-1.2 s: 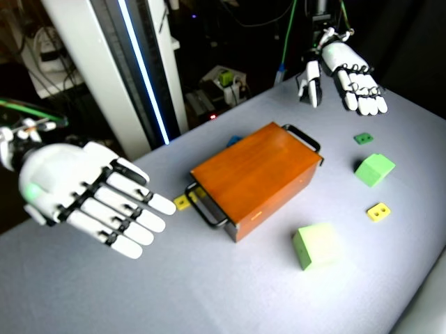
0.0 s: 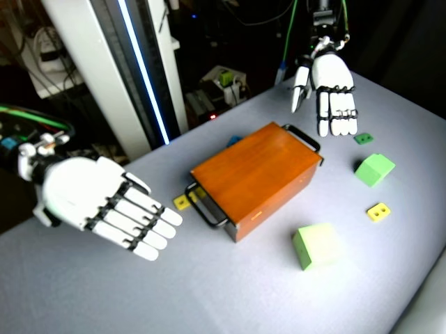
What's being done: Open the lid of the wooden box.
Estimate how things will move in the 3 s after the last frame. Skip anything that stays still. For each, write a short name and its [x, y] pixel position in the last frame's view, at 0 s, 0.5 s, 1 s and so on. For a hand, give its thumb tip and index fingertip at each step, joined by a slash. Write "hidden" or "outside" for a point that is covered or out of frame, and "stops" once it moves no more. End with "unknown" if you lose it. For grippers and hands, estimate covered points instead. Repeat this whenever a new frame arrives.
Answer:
orange wooden box lid: [256, 173] [256, 173] [256, 173] [256, 172] [264, 170] [279, 174] [289, 179]
left white robot hand: [148, 193]/[179, 221] [158, 192]/[190, 220] [165, 191]/[197, 221] [169, 190]/[200, 225] [174, 179]/[209, 204] [176, 182]/[212, 204] [177, 190]/[213, 212]
right white robot hand: [293, 111]/[323, 134] [287, 114]/[314, 138] [282, 116]/[307, 140] [277, 118]/[301, 141] [285, 111]/[314, 134] [300, 116]/[332, 132] [307, 122]/[342, 132]

